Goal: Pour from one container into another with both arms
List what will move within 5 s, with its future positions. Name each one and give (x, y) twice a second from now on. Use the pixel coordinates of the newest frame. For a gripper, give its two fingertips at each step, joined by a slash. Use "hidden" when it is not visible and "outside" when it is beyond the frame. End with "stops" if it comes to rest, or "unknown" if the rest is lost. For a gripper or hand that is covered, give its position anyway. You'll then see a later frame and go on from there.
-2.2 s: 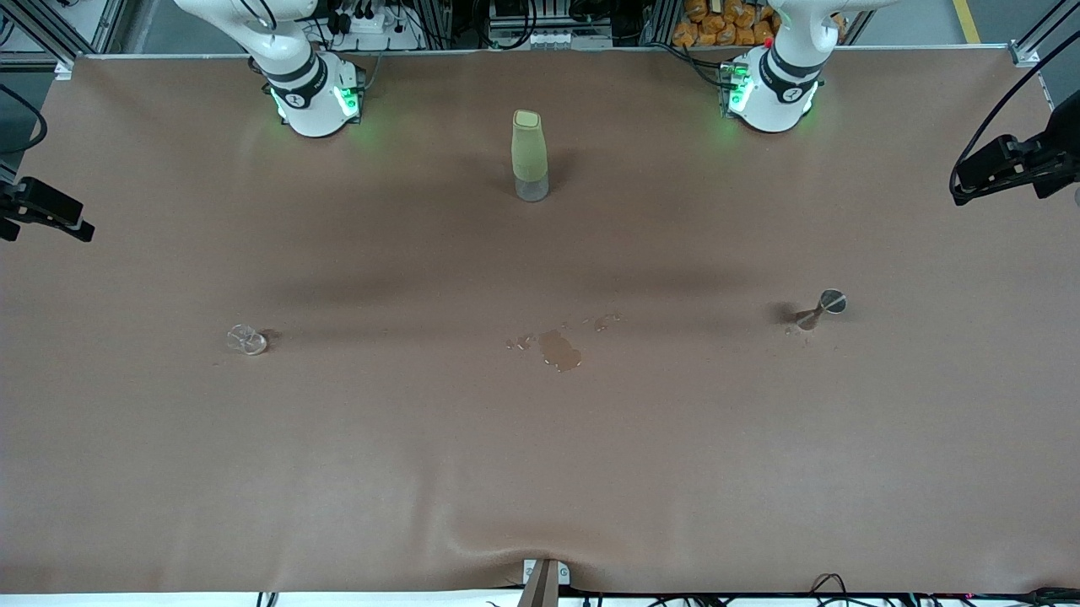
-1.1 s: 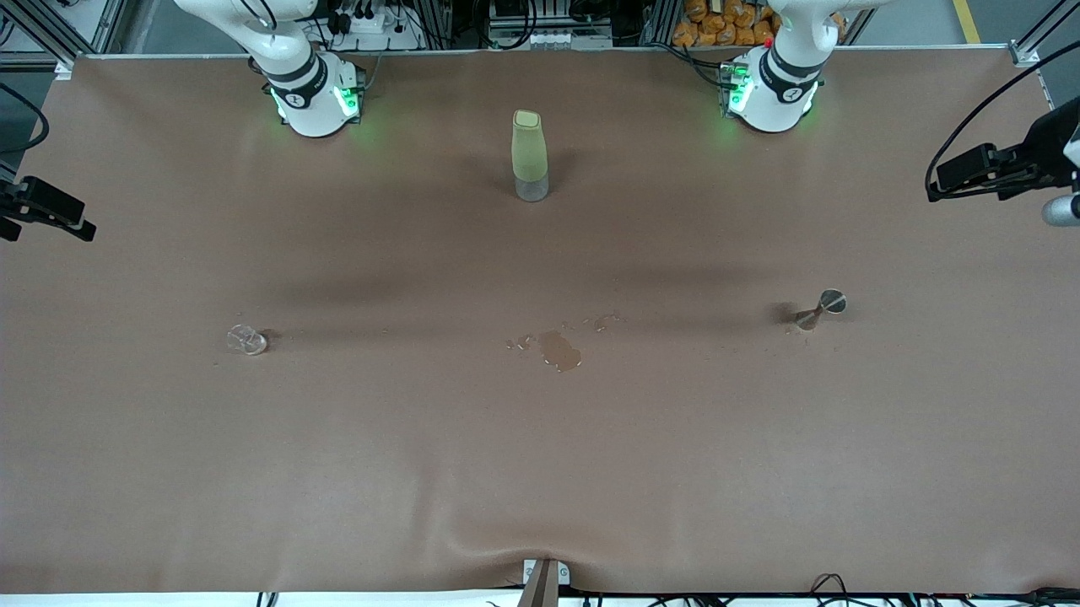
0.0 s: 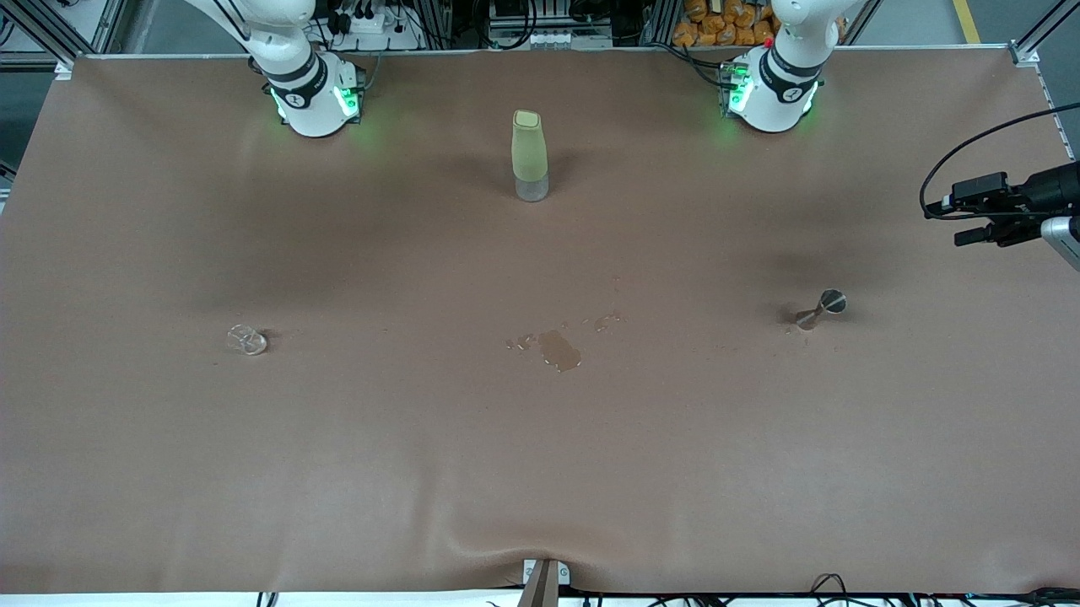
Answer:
robot's left gripper: (925, 216)/(953, 241) (921, 232)/(934, 262) (905, 253)/(911, 294) (873, 285)/(880, 330) (862, 287)/(871, 332) (845, 288)/(854, 330) (828, 294)/(835, 331) (816, 296)/(821, 329) (811, 299)/(815, 327) (810, 304)/(812, 321) (809, 309)/(810, 319)
robot's right gripper: outside outside (42, 274)/(56, 220) (117, 316)/(127, 268) (160, 334)/(171, 292) (188, 347)/(204, 306) (208, 354)/(227, 315) (213, 356)/(233, 318) (224, 366)/(245, 327) (238, 369)/(257, 330) (253, 371)/(270, 334)

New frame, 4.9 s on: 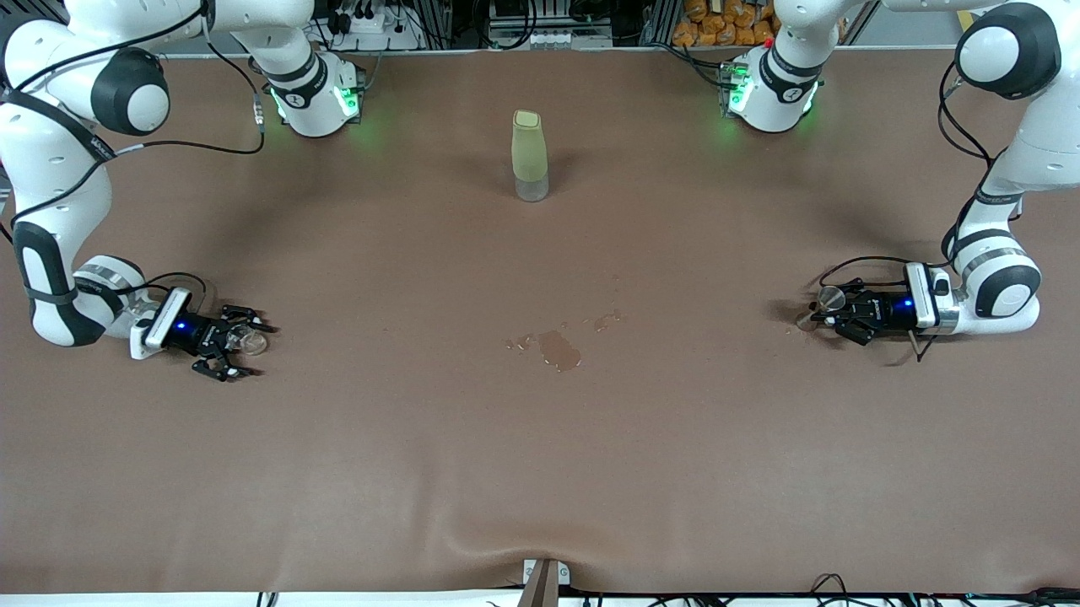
small clear glass: (246, 341) (243, 342) (260, 341) (267, 344) (247, 334) (248, 303) (302, 299) (365, 297) (424, 296) (473, 298) (494, 299)
metal jigger: (818, 309) (775, 318) (688, 325) (616, 330) (557, 330) (523, 330) (509, 328) (508, 333) (510, 339) stops
robot's left gripper: (810, 308)/(811, 318) (768, 316)/(768, 325) (682, 321)/(679, 331) (607, 325)/(605, 336) (543, 323)/(541, 333) (516, 326)/(515, 337) (502, 326)/(501, 337) (502, 333)/(501, 343) (503, 339)/(503, 350) stops
robot's right gripper: (251, 372)/(269, 332) (266, 361)/(273, 346) (286, 352)/(288, 345) (297, 352)/(298, 344) (277, 343)/(278, 333) (278, 309)/(280, 298) (344, 310)/(345, 299) (401, 306)/(402, 296) (459, 299)/(459, 290) (512, 302)/(512, 293) (540, 303)/(540, 293)

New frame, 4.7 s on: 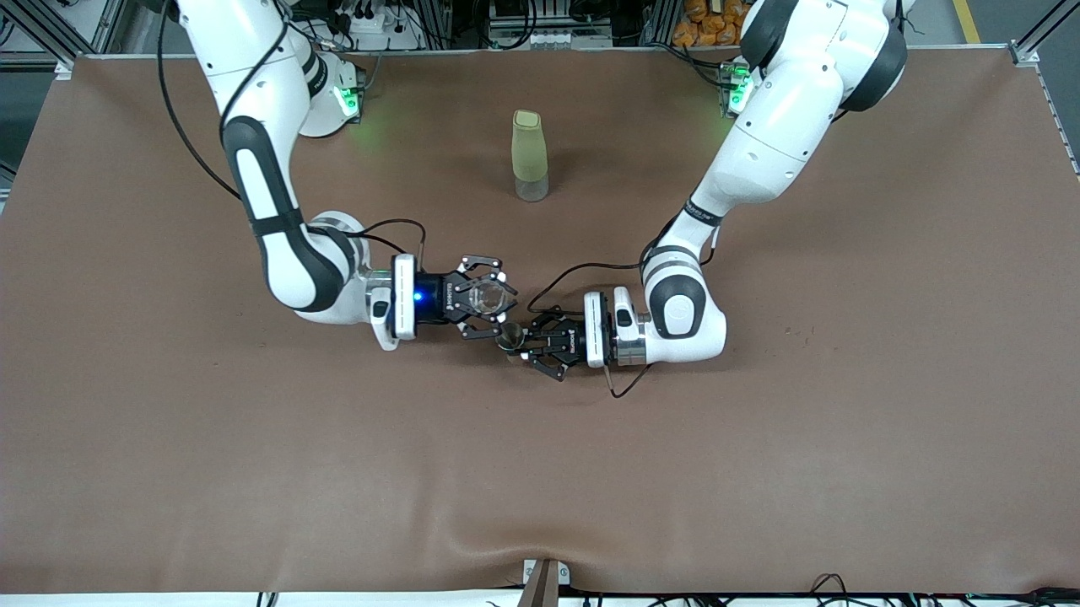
robot's right gripper: (528, 302)/(528, 292) (542, 302)/(542, 292) (542, 302)/(542, 293) (544, 296)/(544, 287) (545, 292)/(544, 284) stops

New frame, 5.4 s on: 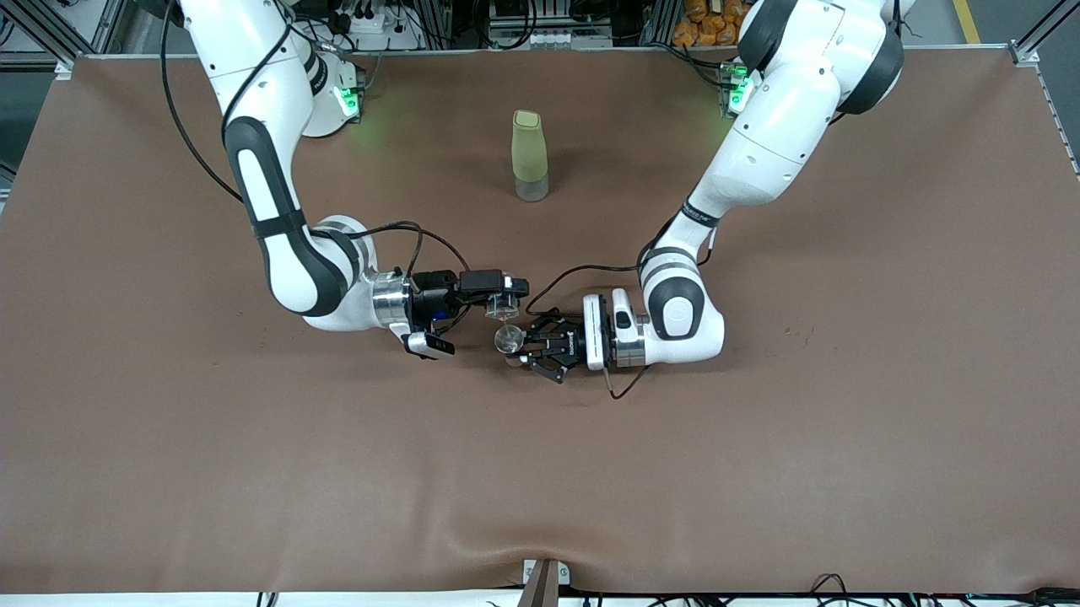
small clear glass: (501, 303) (501, 305) (501, 305) (468, 300) (384, 304) (310, 306) (250, 305) (243, 310) (252, 321) (259, 328) (263, 331)
metal jigger: (510, 342) (508, 341) (506, 338) (513, 345) (546, 360) (620, 361) (706, 355) (762, 348) (782, 342) (786, 337) (787, 333)
robot's left gripper: (502, 343)/(502, 354) (501, 342)/(501, 353) (496, 337)/(496, 347) (499, 339)/(499, 350) (533, 362)/(534, 373) (615, 367)/(615, 378) (699, 353)/(698, 364) (762, 346)/(762, 356) (770, 341)/(770, 350) (777, 338)/(778, 348) (777, 331)/(777, 341)
robot's right gripper: (541, 287)/(539, 285) (541, 288)/(539, 286) (540, 288)/(538, 286) (521, 280)/(519, 274) (419, 293)/(416, 284) (331, 307)/(330, 298) (277, 312)/(277, 304) (275, 315)/(275, 308) (283, 332)/(284, 325) (289, 341)/(290, 334) (288, 344)/(290, 338)

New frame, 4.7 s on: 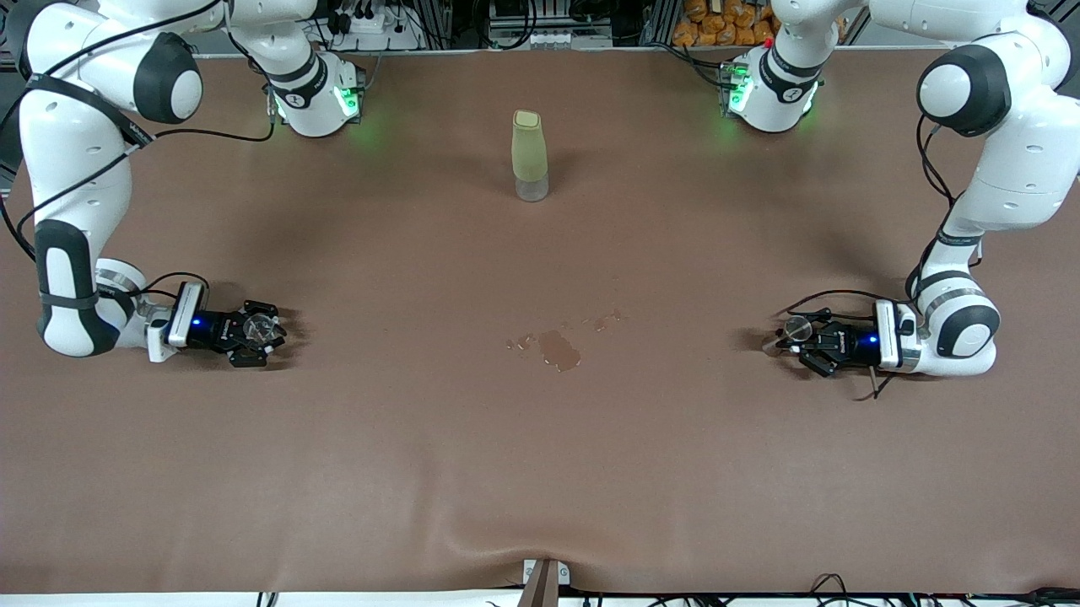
robot's left gripper: (776, 335)/(777, 344) (777, 329)/(777, 338) (779, 327)/(779, 337) (779, 325)/(779, 336) (784, 313)/(781, 345) (805, 307)/(800, 351) (851, 296)/(844, 342) (902, 287)/(892, 333) (941, 281)/(939, 324) (944, 273)/(960, 313) (927, 257)/(975, 289)
robot's right gripper: (290, 342)/(291, 335) (290, 344)/(291, 337) (289, 348)/(290, 341) (282, 357)/(289, 329) (275, 359)/(284, 318) (258, 344)/(264, 302) (223, 330)/(225, 287) (137, 311)/(133, 261) (40, 259)/(43, 205) outside/(32, 131) (46, 154)/(111, 134)

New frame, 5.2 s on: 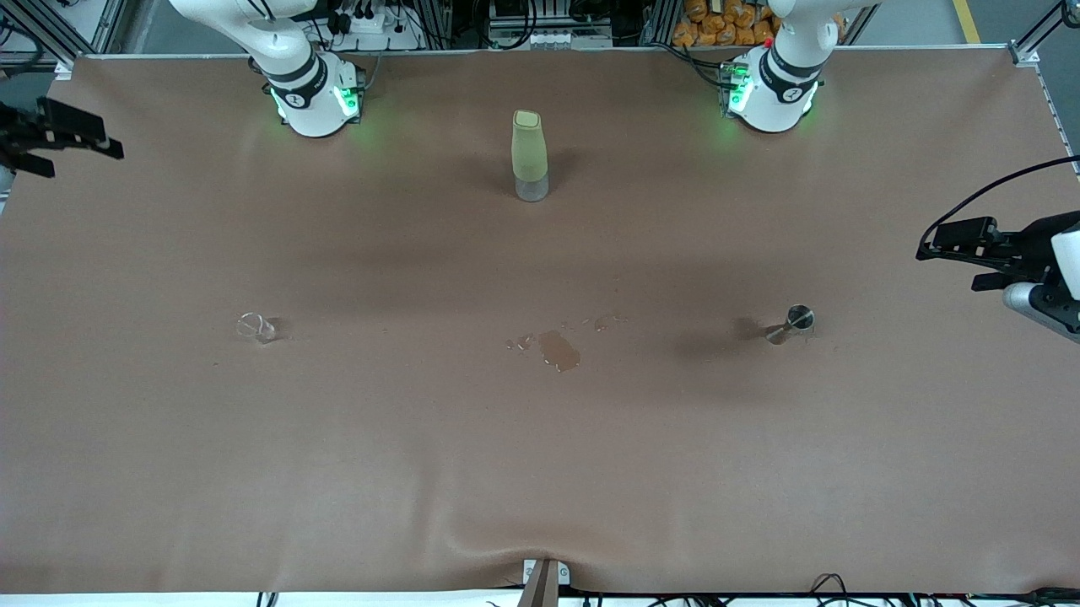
robot's left gripper: (920, 254)/(971, 283) (869, 264)/(933, 275) (916, 277)/(980, 283) (952, 282)/(1019, 284) (952, 281)/(1019, 277) (939, 263)/(1007, 257) (940, 247)/(1009, 239) (937, 246)/(1006, 239) (928, 241)/(998, 236) (932, 228)/(1003, 223) (921, 220)/(992, 216)
robot's right gripper: (57, 168)/(121, 151) (53, 184)/(120, 172) (14, 220)/(90, 210) (1, 240)/(79, 233) (10, 238)/(87, 235) (10, 236)/(86, 233) (11, 236)/(87, 233) (11, 235)/(87, 233) (20, 235)/(94, 235) (35, 236)/(104, 235) (36, 236)/(104, 236)

